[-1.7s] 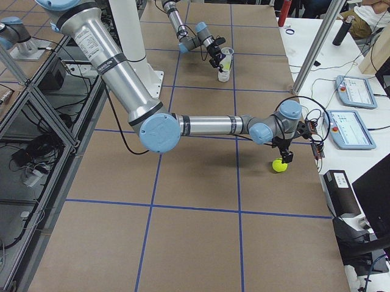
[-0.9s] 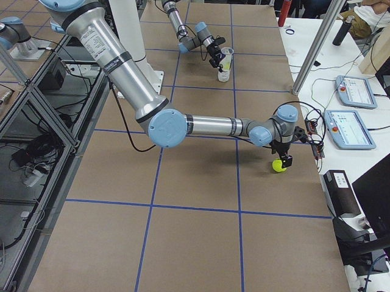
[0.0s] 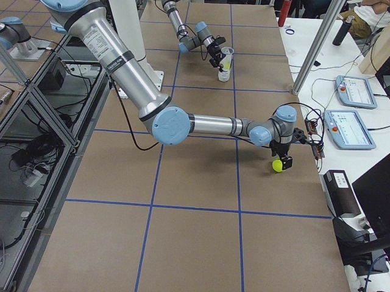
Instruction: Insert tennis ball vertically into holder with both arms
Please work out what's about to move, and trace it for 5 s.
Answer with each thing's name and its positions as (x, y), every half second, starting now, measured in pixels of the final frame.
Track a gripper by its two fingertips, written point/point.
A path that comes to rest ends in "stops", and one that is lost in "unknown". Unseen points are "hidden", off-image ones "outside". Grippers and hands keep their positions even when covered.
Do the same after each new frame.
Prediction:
yellow tennis ball: (280, 165) (280, 165) (282, 160) (283, 129) (266, 89) (244, 59) (232, 46) (230, 45) (229, 46) (228, 48) (227, 50)
robot's right gripper: (274, 157)/(284, 169) (274, 159)/(284, 171) (278, 158)/(285, 167) (285, 126)/(291, 135) (267, 82)/(270, 92) (240, 51)/(240, 61) (232, 41)/(232, 49) (231, 40)/(230, 49) (229, 42)/(229, 50) (229, 38)/(228, 49) (229, 38)/(229, 46)

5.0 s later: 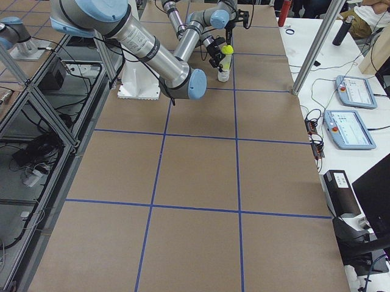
yellow tennis ball: (227, 50) (227, 53) (226, 55) (225, 63) (223, 73) stops
robot's left gripper: (228, 68)/(221, 72) (228, 68)/(221, 72) (228, 68)/(221, 72) (228, 68)/(221, 72) (228, 67)/(220, 72) (229, 66)/(220, 71) (229, 66)/(219, 71) (227, 64)/(218, 69) (226, 63)/(217, 68) (223, 61)/(214, 66) (214, 59)/(204, 62)
robot's right gripper: (229, 38)/(229, 46) (229, 45)/(229, 45) (228, 50)/(228, 50) (231, 43)/(230, 49) (235, 36)/(234, 48) (239, 35)/(238, 48) (243, 36)/(241, 49) (244, 36)/(243, 50) (246, 39)/(245, 52) (247, 40)/(246, 53) (249, 43)/(248, 57)

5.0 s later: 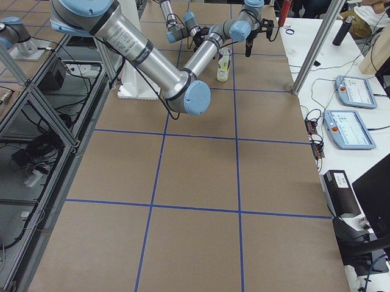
robot's left gripper: (214, 59)/(204, 62) (207, 46)/(197, 48) (220, 30)/(212, 32) (233, 12)/(228, 17) outside/(227, 5) outside/(217, 2) outside/(215, 0) outside stops
robot's right gripper: (249, 43)/(248, 57) (252, 70)/(252, 85) (249, 117)/(254, 132) (242, 152)/(250, 169) (233, 173)/(241, 191) (233, 176)/(239, 196) (226, 173)/(229, 194) (220, 177)/(222, 198) stops

